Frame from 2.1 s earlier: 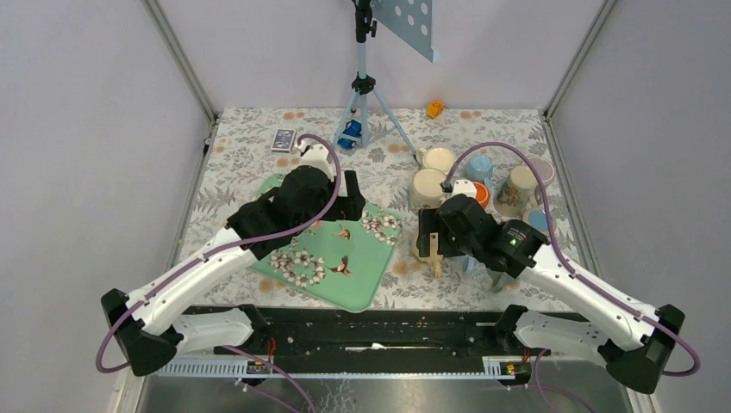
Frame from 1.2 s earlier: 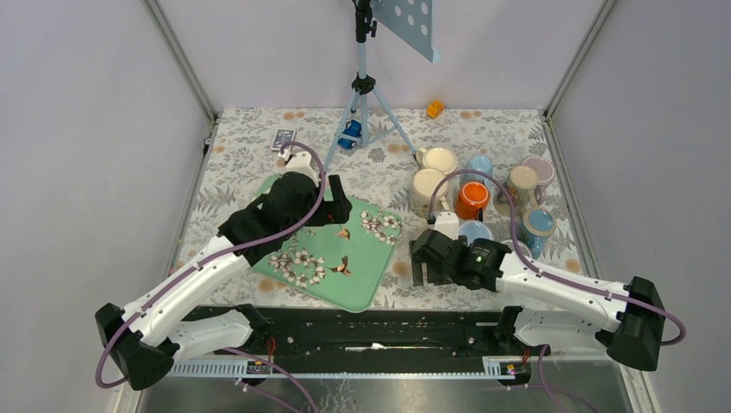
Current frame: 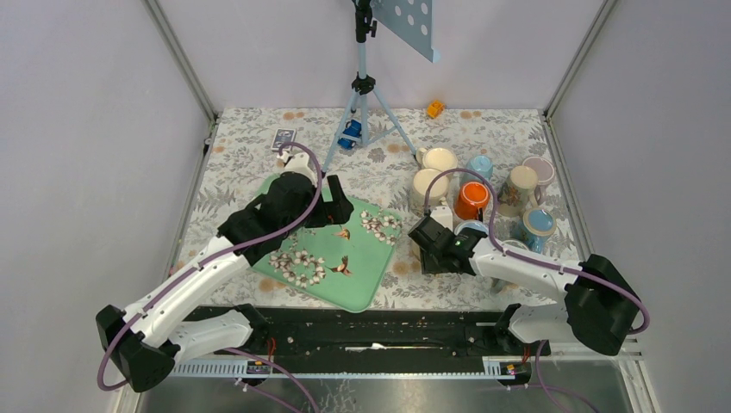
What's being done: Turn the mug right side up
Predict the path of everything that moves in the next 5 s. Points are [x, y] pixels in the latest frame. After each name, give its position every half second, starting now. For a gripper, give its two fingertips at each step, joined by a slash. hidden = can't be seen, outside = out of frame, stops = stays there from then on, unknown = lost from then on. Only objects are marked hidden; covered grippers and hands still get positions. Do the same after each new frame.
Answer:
tan round mug: [428, 245] [428, 245] [422, 240] [407, 226] [365, 190] [340, 180] [336, 179] [338, 177] [332, 179] [311, 188] [296, 193]
robot's left gripper: [319, 209]/[352, 206] [321, 220]/[352, 215] [327, 231]/[356, 225] [339, 236]/[361, 226] [348, 232]/[355, 218] [353, 220]/[351, 211] [352, 213]/[351, 209] [352, 212]/[352, 209] [346, 211]/[348, 209] [320, 220]/[324, 218] [296, 229]/[301, 227]
robot's right gripper: [427, 265]/[441, 264] [433, 264]/[440, 264] [431, 258]/[438, 258] [410, 247]/[416, 247] [365, 210]/[370, 212] [343, 199]/[346, 202] [339, 199]/[342, 202] [339, 200]/[342, 203] [337, 200]/[344, 207] [345, 212]/[362, 221] [375, 234]/[398, 236]

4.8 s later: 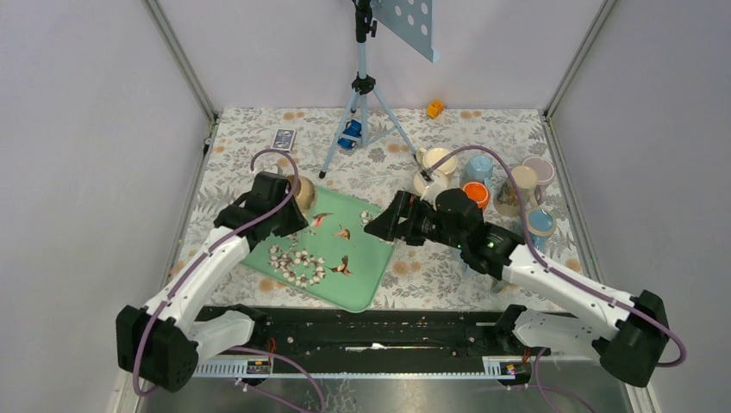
tan round mug: [297, 193] [293, 195] hidden hidden hidden hidden [278, 183] stops
robot's left gripper: [301, 225]/[306, 223] [295, 217]/[299, 216] [290, 209]/[295, 207] [286, 209]/[291, 207] [284, 209]/[290, 207] [279, 214]/[300, 207] [305, 217]/[338, 213] [328, 226]/[360, 227] [337, 224]/[367, 226] stops
robot's right gripper: [365, 227]/[387, 231] [384, 241]/[408, 241] [390, 244]/[414, 243] [390, 244]/[415, 243] [392, 247]/[417, 245] [394, 248]/[419, 246] [407, 240]/[436, 239] [419, 231]/[452, 228] [423, 207]/[453, 204] [409, 213]/[438, 209] [412, 208]/[434, 207]

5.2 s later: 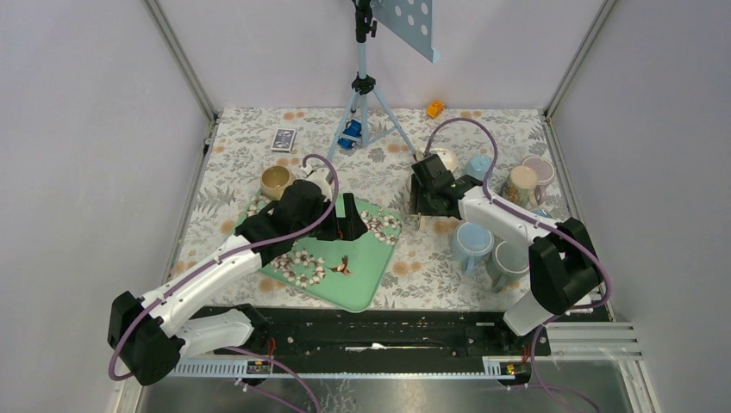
cream mug with green interior: [428, 191] [426, 191] [425, 191] [425, 191] [420, 189] [409, 183] [392, 177] [391, 183] [384, 184] [375, 190] [372, 198]
robot's left gripper: [337, 227]/[366, 228] [339, 228]/[367, 229] [339, 229]/[367, 230] [342, 233]/[369, 231] [361, 239]/[380, 229] [373, 232]/[386, 219] [375, 219]/[381, 205] [381, 211]/[383, 198] [370, 214]/[376, 205] [367, 212]/[381, 210] [366, 207]/[378, 206]
robot's right gripper: [415, 209]/[434, 210] [420, 209]/[433, 211] [423, 210]/[429, 210] [426, 211]/[432, 211] [427, 208]/[433, 208] [411, 195]/[416, 197] [390, 190]/[393, 193] [378, 185]/[379, 188] [373, 187]/[375, 189] [360, 186]/[363, 189] [358, 186]/[361, 189]

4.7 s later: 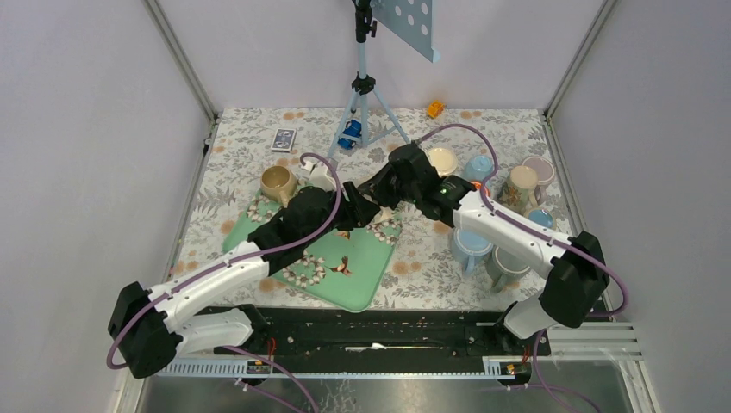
cream mug with green interior: [375, 195] [369, 201] [364, 201] [360, 203] [346, 224] [342, 231] [358, 234] [356, 230] [354, 229] stops
robot's left gripper: [364, 208]/[378, 206] [364, 206]/[374, 206] [357, 202]/[367, 201] [357, 199]/[363, 199] [348, 212]/[354, 211] [335, 207]/[339, 204] [348, 211]/[350, 206] [345, 206]/[346, 201] [339, 204]/[339, 199] [331, 205]/[331, 200] [326, 210]/[326, 205]
robot's right gripper: [359, 188]/[362, 190] [356, 187]/[358, 190] [350, 182]/[352, 185] [347, 182]/[349, 184] [342, 177]/[353, 187] [349, 173]/[372, 184] [374, 190]/[400, 197] [377, 204]/[404, 209] [373, 210]/[401, 214] stops

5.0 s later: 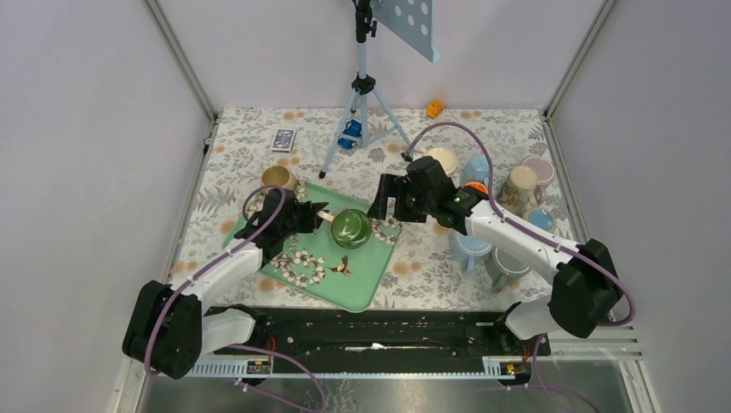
cream mug with green interior: [349, 228] [345, 226] [331, 220] [330, 219] [330, 218] [327, 214] [321, 207] [316, 197] [312, 193] stops
robot's left gripper: [326, 210]/[326, 205] [317, 216]/[316, 211] [307, 232]/[305, 220] [305, 240]/[308, 208] [290, 225]/[306, 196] [289, 195]/[313, 174] [289, 189]/[315, 173] [289, 191]/[317, 174] stops
robot's right gripper: [369, 213]/[397, 215] [369, 218]/[396, 220] [371, 223]/[398, 223] [374, 236]/[401, 234] [353, 241]/[379, 231] [346, 244]/[354, 241] [331, 231]/[333, 230] [326, 220]/[330, 219] [324, 217]/[328, 215] stops

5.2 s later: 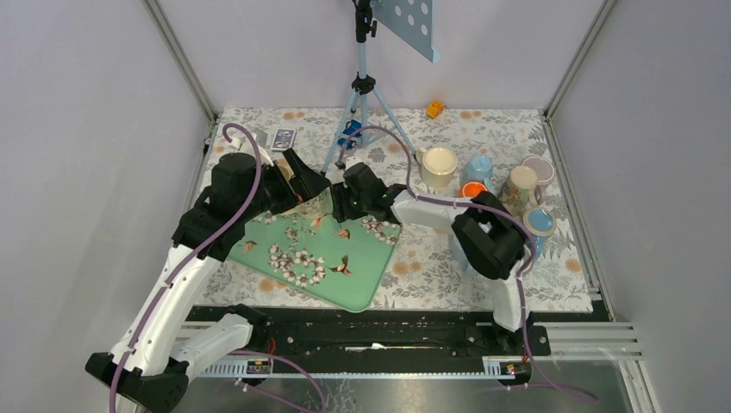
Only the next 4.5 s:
large light blue mug: [472, 244] [472, 244] [472, 244] [472, 244] [472, 244] hidden hidden hidden hidden [388, 200]
robot's left gripper: [303, 194]/[329, 181] [318, 199]/[342, 189] [320, 197]/[343, 188] [322, 197]/[345, 188] [323, 198]/[346, 189] [323, 199]/[346, 190] [323, 205]/[345, 195] [323, 208]/[345, 197] [330, 228]/[346, 212] [343, 231]/[352, 214]
robot's right gripper: [335, 214]/[351, 209] [375, 215]/[408, 212] [434, 242]/[469, 249] [452, 261]/[486, 272] [458, 255]/[474, 261] [447, 254]/[453, 255] [429, 254]/[441, 255] [434, 252]/[438, 252] [427, 243]/[432, 244] [405, 224]/[409, 225]

